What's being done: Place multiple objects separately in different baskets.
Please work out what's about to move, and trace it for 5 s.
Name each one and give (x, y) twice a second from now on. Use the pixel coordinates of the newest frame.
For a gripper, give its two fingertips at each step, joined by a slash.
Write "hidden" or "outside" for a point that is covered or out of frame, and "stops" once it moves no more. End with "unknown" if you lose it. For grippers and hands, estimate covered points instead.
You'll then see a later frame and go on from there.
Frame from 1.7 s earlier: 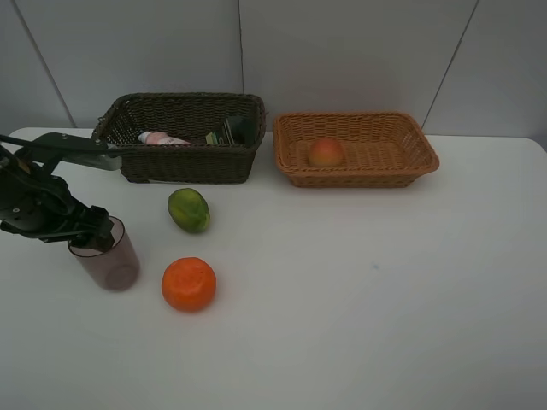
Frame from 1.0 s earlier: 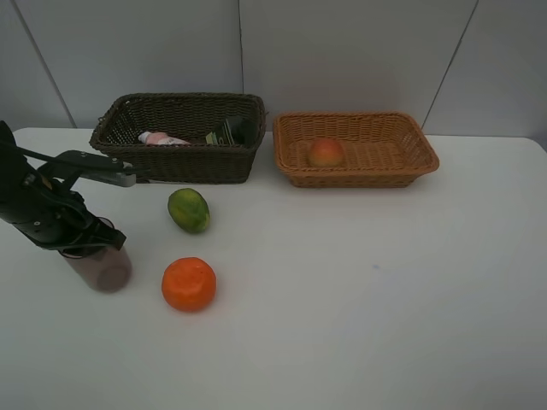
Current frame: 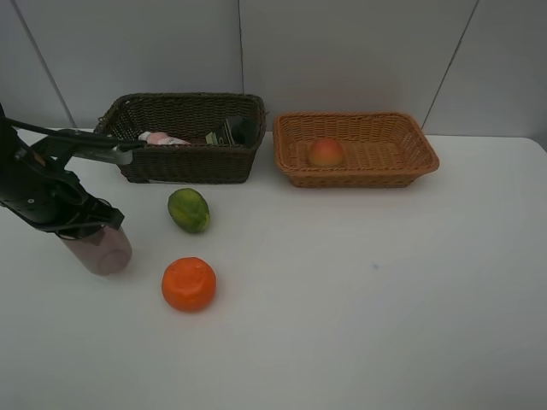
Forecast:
translucent purple cup: (96, 242) (111, 140) (134, 84) (162, 101) (176, 125) (183, 127) stops
black robot gripper: (91, 242)/(102, 228) (101, 140)/(111, 128) (121, 84)/(132, 73) (150, 105)/(162, 96) (160, 126)/(173, 118) (152, 105)/(170, 101) (117, 110)/(156, 110) (87, 169)/(140, 183) (123, 214)/(169, 237) (158, 255)/(184, 277) (167, 264)/(191, 290)

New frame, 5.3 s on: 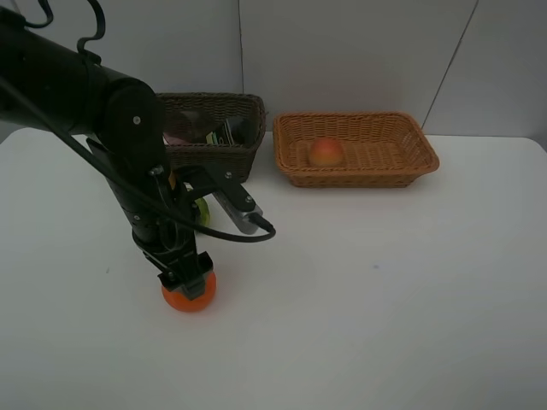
orange: (189, 284) (189, 284) (188, 284) (188, 284) (187, 284) (188, 280) (201, 199) (174, 115) (199, 93) (258, 98) (319, 131)
black robot gripper: (172, 270)/(195, 298) (175, 269)/(198, 298) (177, 275)/(200, 305) (177, 281)/(199, 311) (178, 281)/(199, 310) (178, 278)/(200, 307) (179, 195)/(223, 214) (145, 116)/(201, 120) (172, 96)/(225, 95) (233, 99)/(282, 100) (297, 128)/(340, 135)

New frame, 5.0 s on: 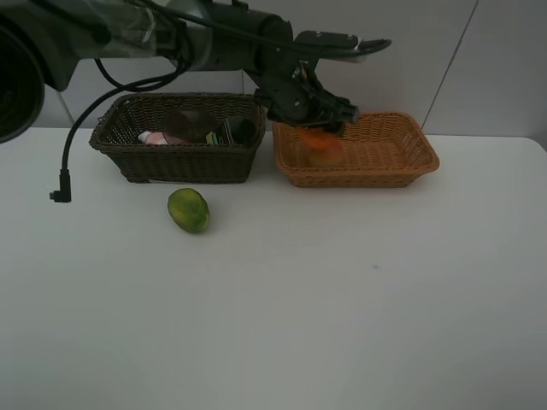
orange: (319, 131) (319, 134) (315, 125) (307, 109) (307, 105) (329, 134) (342, 139) stops
red-yellow peach: (326, 154) (326, 154) (326, 154) (326, 154) (332, 154) (357, 154) (372, 156) stops
black robot gripper: (297, 128)/(340, 135) (297, 131)/(340, 139) (293, 120)/(337, 128) (286, 107)/(329, 115) (280, 98)/(324, 107) (270, 101)/(318, 113) (229, 104)/(280, 116) (147, 138)/(203, 134) (140, 193)/(195, 184) (155, 208)/(208, 204) (164, 218)/(209, 215)

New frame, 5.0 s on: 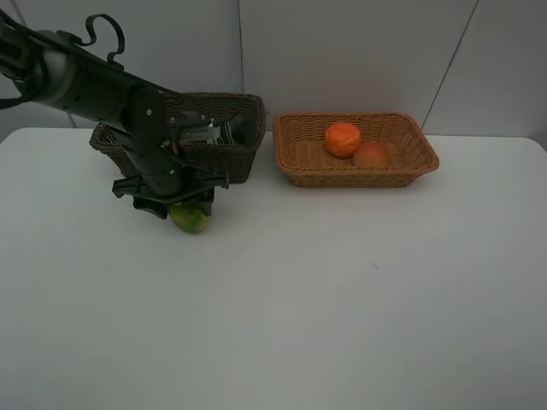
green mango: (189, 211) (188, 211) (190, 207) (235, 187) (296, 147) (323, 138) (327, 149) (311, 146) (309, 149) (310, 153) (310, 155)
black robot gripper: (164, 218)/(209, 215) (165, 218)/(209, 215) (167, 210)/(211, 213) (214, 183)/(256, 197) (278, 142)/(316, 158) (306, 133)/(340, 147) (310, 143)/(343, 158) (297, 136)/(337, 154) (249, 116)/(295, 130) (197, 94)/(249, 104) outside

